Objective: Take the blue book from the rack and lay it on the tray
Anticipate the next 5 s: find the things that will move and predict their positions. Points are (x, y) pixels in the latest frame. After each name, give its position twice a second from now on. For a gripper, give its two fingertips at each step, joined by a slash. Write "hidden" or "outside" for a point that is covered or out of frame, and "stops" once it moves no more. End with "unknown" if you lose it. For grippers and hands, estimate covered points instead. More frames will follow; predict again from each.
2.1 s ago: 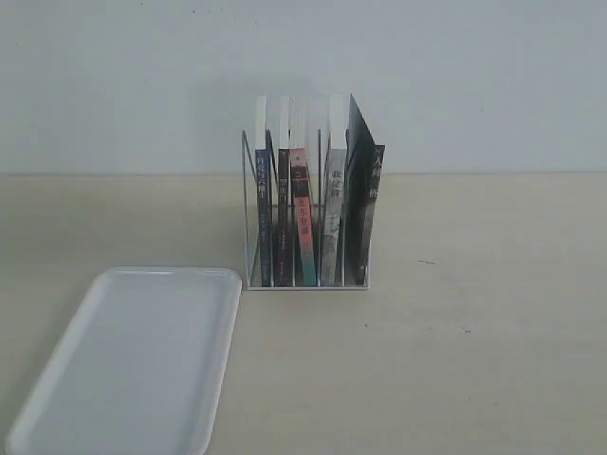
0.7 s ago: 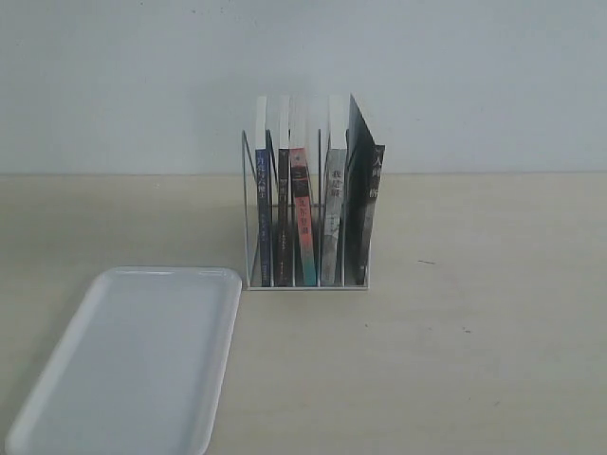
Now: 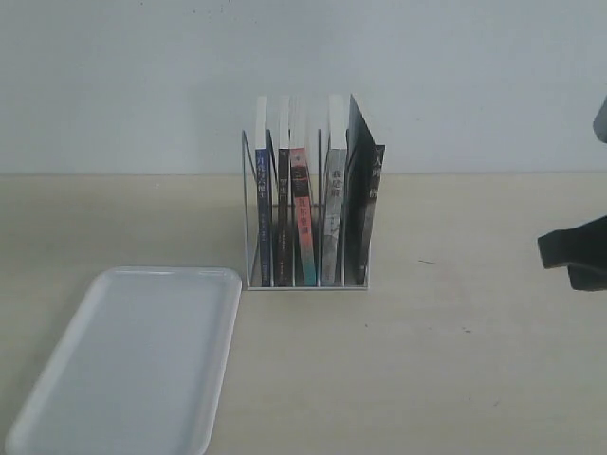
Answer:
black book with white lettering: (362, 191) (362, 191) (362, 191) (362, 191) (362, 191) (363, 190) (365, 182) (366, 142) (368, 120) (365, 166) (361, 182)
black robot gripper: (572, 284)/(590, 284) (505, 180)/(526, 177) (427, 147)/(451, 146) (350, 114)/(376, 116) (348, 139)/(380, 141) (358, 143)/(372, 143) (365, 132)/(375, 133) (369, 91)/(380, 92) (372, 67)/(383, 69) (363, 111)/(378, 114) (347, 103)/(369, 106)

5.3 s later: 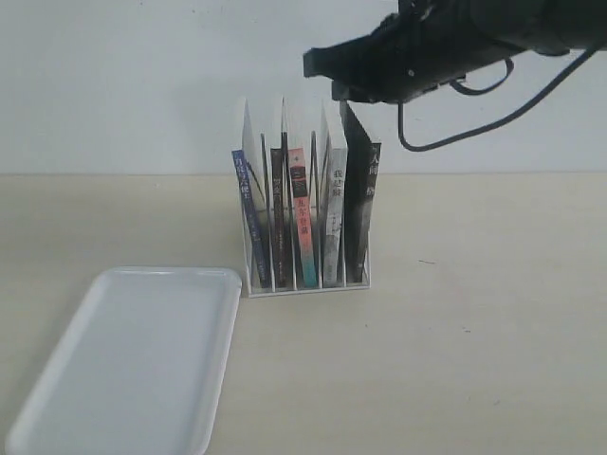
grey and white book: (332, 192) (332, 192) (333, 192) (333, 192) (333, 193) (331, 191) (332, 173) (332, 163) (332, 162) (334, 147) (336, 131)
black robot gripper: (337, 99)/(363, 101) (330, 109)/(357, 111) (323, 119)/(350, 120) (320, 135)/(348, 135) (321, 143)/(343, 143) (321, 141)/(338, 141) (323, 118)/(340, 119) (324, 106)/(341, 108) (324, 106)/(341, 108) (327, 86)/(345, 88) (330, 65)/(349, 68)

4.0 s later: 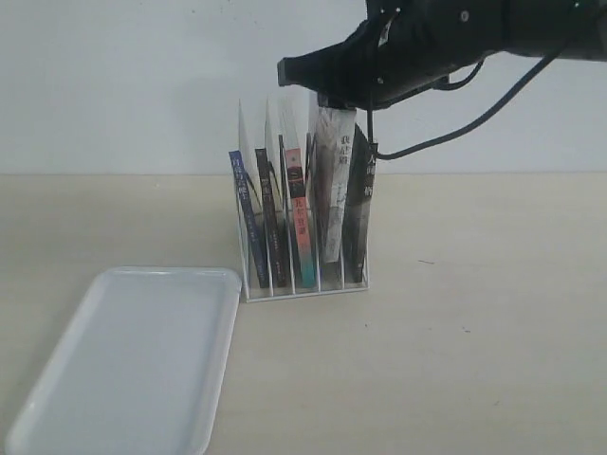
grey and white book: (332, 162) (334, 147) (336, 131) (334, 143) (330, 184) (327, 198) stops
black robot gripper: (324, 106)/(341, 108) (327, 86)/(345, 88) (330, 65)/(349, 68) (328, 79)/(347, 81) (315, 115)/(346, 118) (320, 82)/(362, 83) (284, 72)/(328, 70) (211, 100)/(258, 96) (189, 119)/(238, 114) (199, 137)/(245, 132) (206, 144)/(250, 139)

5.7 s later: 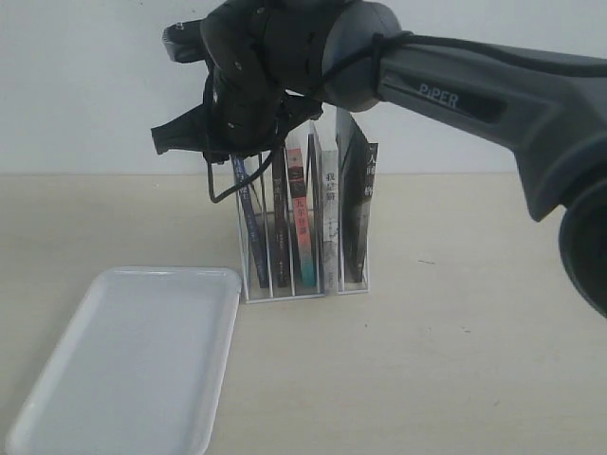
blue book with orange moon: (250, 196) (252, 196) (254, 196) (257, 178) (258, 142) (260, 106) (262, 64) (231, 54) (170, 65) (126, 112) (110, 215)
black robot gripper: (218, 162)/(260, 157) (230, 164)/(249, 161) (237, 161)/(249, 159) (244, 137)/(255, 135) (246, 92)/(258, 90) (243, 73)/(256, 71) outside outside outside outside (79, 201)/(88, 191)

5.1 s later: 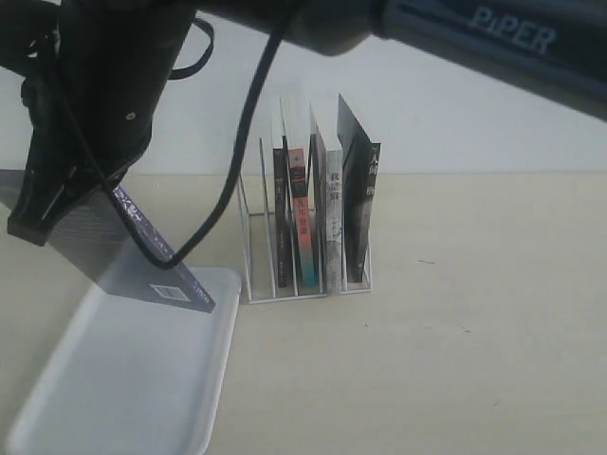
blue book with orange moon: (106, 235) (100, 245) (101, 243) (111, 244) (122, 250) (125, 253) (126, 306) (127, 358) stops
black robot gripper: (79, 201)/(88, 191) (82, 218)/(90, 209) (89, 224)/(97, 214) (111, 230)/(118, 220) (129, 237)/(137, 226) (132, 239)/(140, 229) (127, 265)/(152, 247) (117, 278)/(161, 255) (108, 166)/(154, 149) (101, 40)/(146, 27) (187, 212)/(229, 205)

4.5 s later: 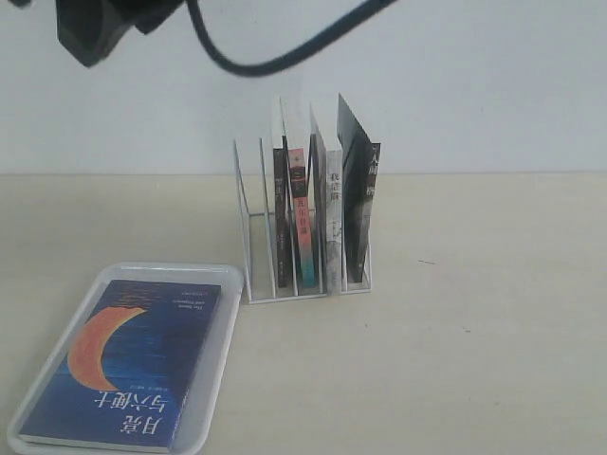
black robot gripper: (101, 40)/(146, 27) (187, 212)/(229, 205) (274, 385)/(313, 383) (293, 447)/(333, 452) (271, 385)/(313, 402) (272, 308)/(313, 330) outside outside outside outside outside

